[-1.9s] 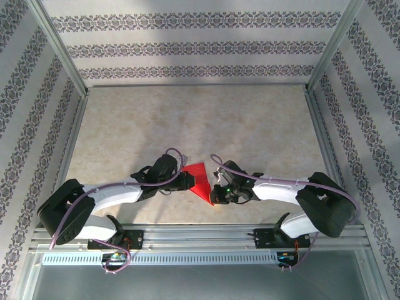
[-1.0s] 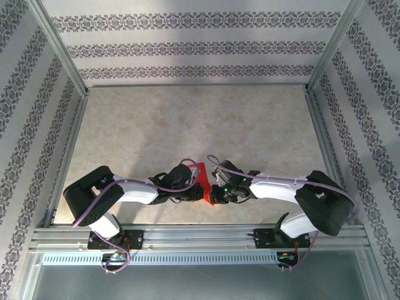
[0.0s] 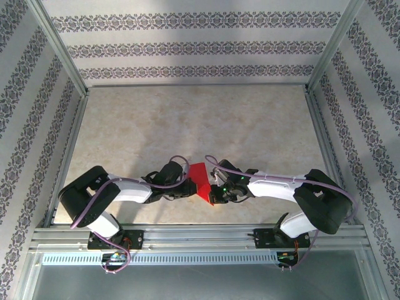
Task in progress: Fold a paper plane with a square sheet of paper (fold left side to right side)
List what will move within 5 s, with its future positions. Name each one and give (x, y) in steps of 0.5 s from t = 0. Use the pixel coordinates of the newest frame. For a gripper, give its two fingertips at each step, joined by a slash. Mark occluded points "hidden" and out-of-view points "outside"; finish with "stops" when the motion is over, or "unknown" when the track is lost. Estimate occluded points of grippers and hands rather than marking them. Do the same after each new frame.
robot's left gripper: (196, 190)/(197, 190) (177, 184)/(178, 183) (190, 188)/(191, 188) (197, 189)/(197, 189) stops
robot's right gripper: (212, 201)/(212, 201) (212, 201)/(212, 201) (212, 201)/(212, 200) (212, 201)/(212, 200) (212, 200)/(213, 200) (209, 195)/(209, 195) (201, 197)/(202, 197) (202, 198)/(202, 198) (207, 200)/(207, 200) (213, 201)/(213, 201) (220, 201)/(220, 201)

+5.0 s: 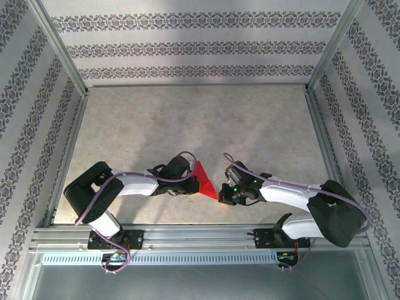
robot's left gripper: (198, 189)/(199, 189) (197, 189)/(198, 189) (189, 173)/(193, 173) (169, 170)/(176, 169) (167, 172)/(175, 170) (170, 171)/(178, 168) (178, 173)/(186, 169) (186, 170)/(189, 168) (187, 169)/(190, 167) (188, 165)/(191, 163) (189, 164)/(192, 162)
robot's right gripper: (220, 201)/(220, 201) (227, 194)/(232, 195) (215, 184)/(223, 183) (202, 185)/(209, 182) (206, 185)/(210, 183) (208, 181)/(209, 181) (211, 177)/(211, 177) (212, 179)/(212, 179) (214, 179)/(220, 177) (204, 195)/(213, 189) (201, 191)/(210, 185)

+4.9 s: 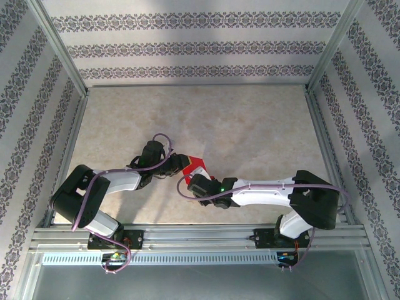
robot's left gripper: (189, 164)/(191, 162) (189, 164)/(191, 162) (188, 164)/(191, 162) (167, 159)/(172, 155) (161, 172)/(166, 168) (168, 175)/(173, 172) (183, 177)/(189, 174) (189, 178)/(195, 175) stops
robot's right gripper: (200, 193)/(209, 186) (203, 190)/(210, 184) (207, 187)/(207, 187) (205, 188)/(206, 188) (204, 191)/(204, 191) (204, 189)/(204, 189) (202, 190)/(202, 190) (201, 189)/(201, 189) (201, 190)/(201, 190) (201, 190)/(201, 190) (200, 186)/(204, 186)

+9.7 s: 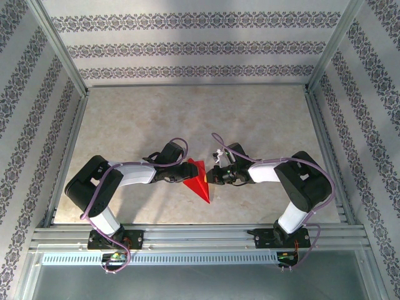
robot's left gripper: (191, 176)/(197, 174) (191, 176)/(198, 174) (193, 166)/(200, 164) (200, 174)/(201, 173) (199, 176)/(199, 176) stops
robot's right gripper: (205, 180)/(205, 180) (205, 181)/(205, 181) (205, 181)/(205, 181) (205, 181)/(205, 181) (205, 181)/(205, 181) (203, 178)/(205, 178) (206, 178)/(206, 178) (204, 195)/(204, 195) (205, 199)/(205, 199) stops

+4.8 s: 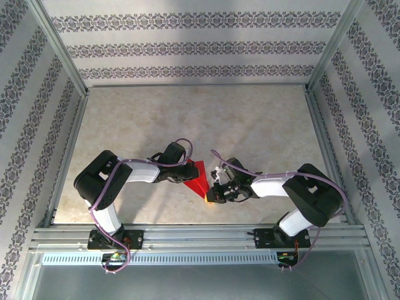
robot's right gripper: (206, 201)/(206, 201) (207, 203)/(207, 203) (208, 199)/(208, 199) (202, 192)/(202, 192) (203, 193)/(204, 193) (205, 195)/(205, 195) (210, 204)/(211, 204) (210, 197)/(210, 197) (203, 189)/(203, 189) stops

